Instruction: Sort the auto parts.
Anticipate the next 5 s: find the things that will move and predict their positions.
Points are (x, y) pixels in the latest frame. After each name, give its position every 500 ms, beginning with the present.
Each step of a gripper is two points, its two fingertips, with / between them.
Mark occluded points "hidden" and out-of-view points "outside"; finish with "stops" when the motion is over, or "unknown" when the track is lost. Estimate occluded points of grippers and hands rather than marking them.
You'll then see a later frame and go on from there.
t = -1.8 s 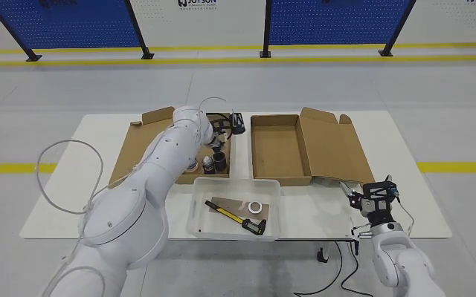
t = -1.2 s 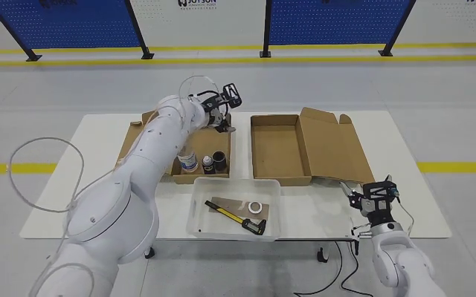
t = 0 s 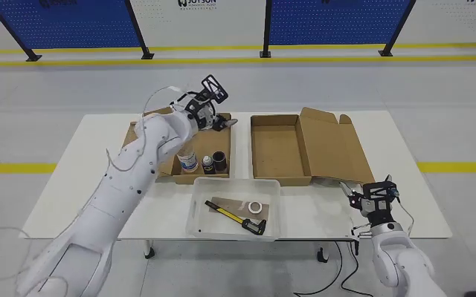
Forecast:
robot's left gripper: (210, 91)/(237, 125) (171, 108)/(208, 138) (120, 135)/(165, 157) (95, 148)/(143, 164) stops
robot's right gripper: (345, 182)/(395, 178) (345, 182)/(395, 178) (345, 182)/(395, 178) (344, 181)/(394, 177) (307, 173)/(350, 155) (269, 185)/(303, 155) (264, 189)/(298, 159) (250, 197)/(283, 163) (239, 215)/(268, 178) (238, 220)/(267, 187) (236, 220)/(264, 186)

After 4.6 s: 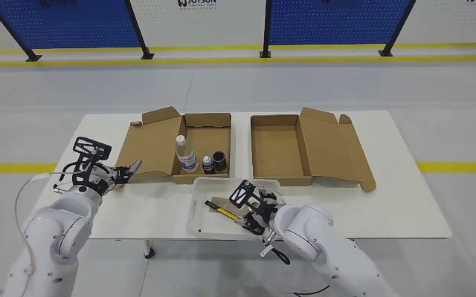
robot's right gripper: (238, 219)/(267, 186) (232, 222)/(260, 187) (226, 216)/(254, 185) (233, 218)/(254, 195) (240, 220)/(256, 203) (243, 226)/(256, 210) (243, 227)/(256, 212) (242, 228)/(254, 213) (242, 228)/(253, 214) (244, 227)/(252, 217) (242, 221)/(250, 212)

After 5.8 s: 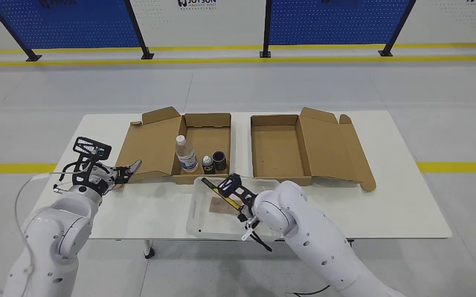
yellow and black caliper: (231, 203) (230, 192) (228, 180) (235, 167) (259, 142) (277, 135) (284, 141) (292, 148) (292, 149) (289, 157) (289, 157)
robot's right gripper: (239, 213)/(248, 204) (237, 202)/(248, 195) (231, 194)/(243, 190) (236, 186)/(247, 182) (257, 153)/(270, 150) (291, 141)/(303, 140) (291, 153)/(303, 153) (292, 158)/(304, 158) (291, 157)/(305, 158) (285, 148)/(303, 147) (262, 155)/(281, 148)

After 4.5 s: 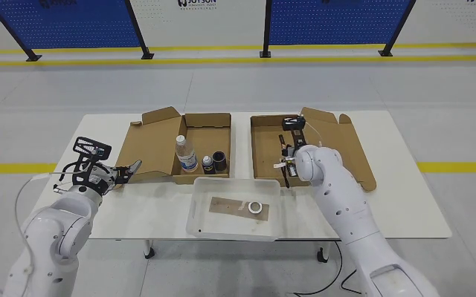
robot's right gripper: (285, 148)/(303, 147) (262, 155)/(281, 148) (247, 196)/(265, 185) (245, 210)/(260, 197) (242, 214)/(258, 201) (237, 216)/(254, 203) (230, 216)/(246, 203) (243, 203)/(259, 192) (246, 208)/(261, 197) (241, 212)/(256, 201) (237, 213)/(252, 200)

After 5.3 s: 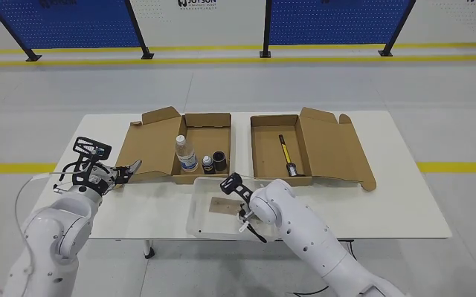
white tape roll: (246, 214) (244, 215) (244, 215) (244, 215) (244, 215) (237, 199) (234, 191) (239, 177) (276, 148) (280, 158) (281, 164)
robot's right gripper: (241, 211)/(255, 199) (242, 211)/(256, 200) (244, 212)/(257, 201) (244, 216)/(255, 207) (249, 210)/(250, 209) (243, 195)/(244, 195) (239, 191)/(240, 191) (245, 177)/(246, 177) (285, 146)/(286, 146) (291, 156)/(292, 155) (279, 162)/(291, 159)

